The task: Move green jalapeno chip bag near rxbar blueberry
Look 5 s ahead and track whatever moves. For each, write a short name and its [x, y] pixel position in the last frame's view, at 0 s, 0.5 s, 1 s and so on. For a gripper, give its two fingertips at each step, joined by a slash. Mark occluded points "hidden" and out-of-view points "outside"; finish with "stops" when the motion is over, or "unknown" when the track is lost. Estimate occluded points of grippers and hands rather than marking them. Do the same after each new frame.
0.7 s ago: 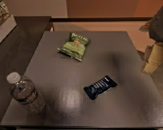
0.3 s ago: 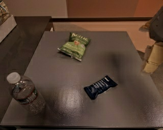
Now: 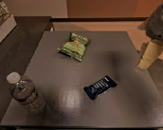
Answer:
green jalapeno chip bag: [75, 47] [75, 47] [75, 47] [75, 47] [75, 47] [75, 47] [75, 47] [75, 46] [75, 45] [77, 44] [83, 45]
robot gripper: [138, 71]/[139, 28] [120, 59]/[128, 25] [104, 52]/[115, 25] [90, 49]/[102, 26] [81, 50]/[92, 29] [74, 51]/[84, 31] [72, 52]/[80, 33] [71, 51]/[78, 36] [72, 49]/[77, 39] [75, 48]/[78, 39] [82, 48]/[84, 39]

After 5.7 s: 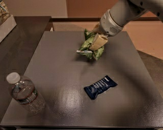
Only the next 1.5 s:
green jalapeno chip bag: [92, 45] [97, 51] [101, 57] [102, 61]
robot gripper: [90, 50]/[92, 38] [96, 55]/[96, 43] [100, 61]/[99, 48] [101, 65]/[100, 51]

